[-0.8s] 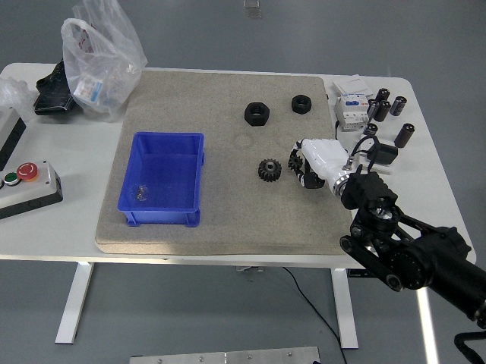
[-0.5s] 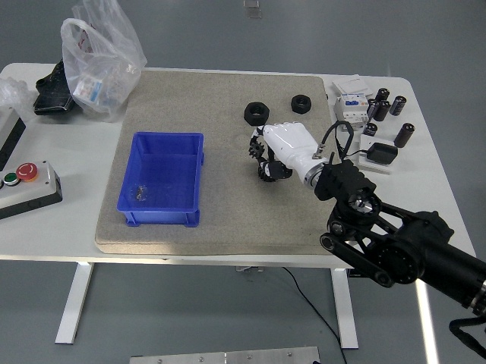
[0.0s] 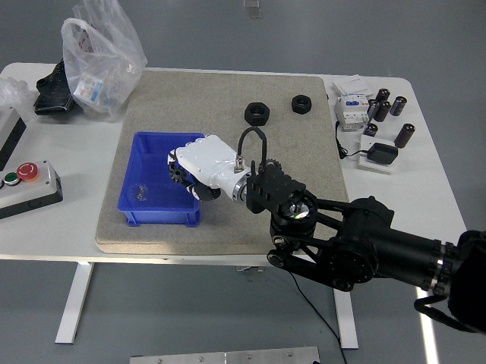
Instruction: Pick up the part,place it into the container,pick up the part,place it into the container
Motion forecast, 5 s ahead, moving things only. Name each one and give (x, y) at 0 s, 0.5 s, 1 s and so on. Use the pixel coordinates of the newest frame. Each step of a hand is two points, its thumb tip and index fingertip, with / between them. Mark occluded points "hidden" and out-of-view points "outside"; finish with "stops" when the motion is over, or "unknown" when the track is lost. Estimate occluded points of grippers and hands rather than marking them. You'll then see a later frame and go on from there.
small black gear: (178, 175) (175, 176) (140, 197) (140, 197) (140, 197) (140, 197) (140, 197) (140, 197) (140, 197) (138, 200) (137, 201)
large black gear: (270, 170) (270, 170) (270, 170) (270, 170) (270, 170) (270, 170) (259, 163) (220, 160) (172, 177) (158, 200) (151, 202)
white five-fingered robot hand: (186, 185)/(171, 165) (183, 186)/(167, 165) (188, 168)/(176, 150) (245, 163)/(254, 126) (258, 177)/(273, 138) (260, 186)/(270, 155) (252, 177)/(258, 150) (217, 175)/(216, 147) (172, 189)/(164, 154) (169, 189)/(162, 147) (217, 150)/(223, 112)

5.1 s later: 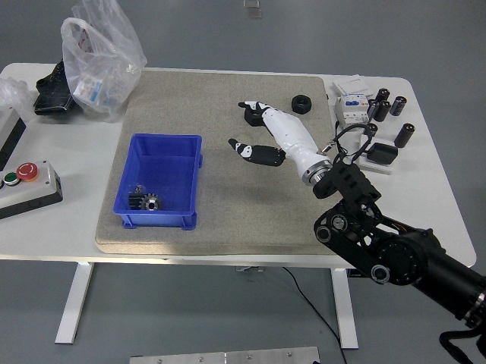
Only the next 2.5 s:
white five-fingered robot hand: (229, 141)/(238, 105) (280, 130)/(296, 102) (292, 135)/(301, 113) (323, 124)/(335, 104) (355, 122)/(360, 99) (379, 139)/(379, 93)

